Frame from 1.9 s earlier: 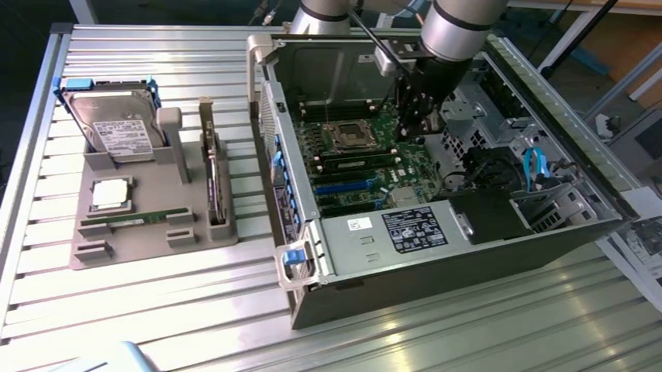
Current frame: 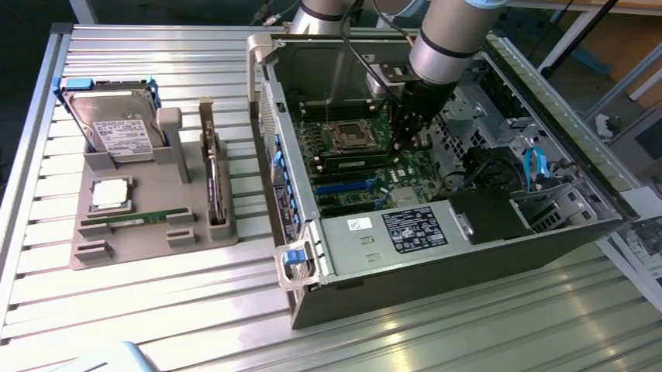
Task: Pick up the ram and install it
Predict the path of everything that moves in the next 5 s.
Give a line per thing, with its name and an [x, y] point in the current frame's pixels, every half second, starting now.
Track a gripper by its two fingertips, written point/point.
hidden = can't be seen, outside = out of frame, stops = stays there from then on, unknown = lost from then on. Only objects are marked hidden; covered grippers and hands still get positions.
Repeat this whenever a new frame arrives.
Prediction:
black robot gripper: [390, 154]/[395, 155] [384, 153]/[389, 154] [377, 152]/[383, 153] [371, 151]/[376, 152] [363, 150]/[368, 151] [349, 151]/[354, 152] [336, 153]/[341, 154] [332, 156]/[337, 157] stops

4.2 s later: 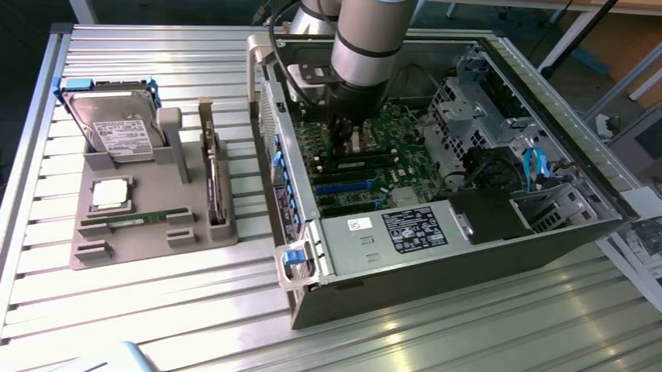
black robot gripper: [328, 159]/[333, 160] [328, 158]/[333, 159] [331, 156]/[336, 157] [339, 153]/[345, 154] [348, 150]/[353, 152] [356, 148]/[361, 149] [371, 146]/[376, 147] [384, 145]/[389, 146] [390, 149]/[395, 150] stops

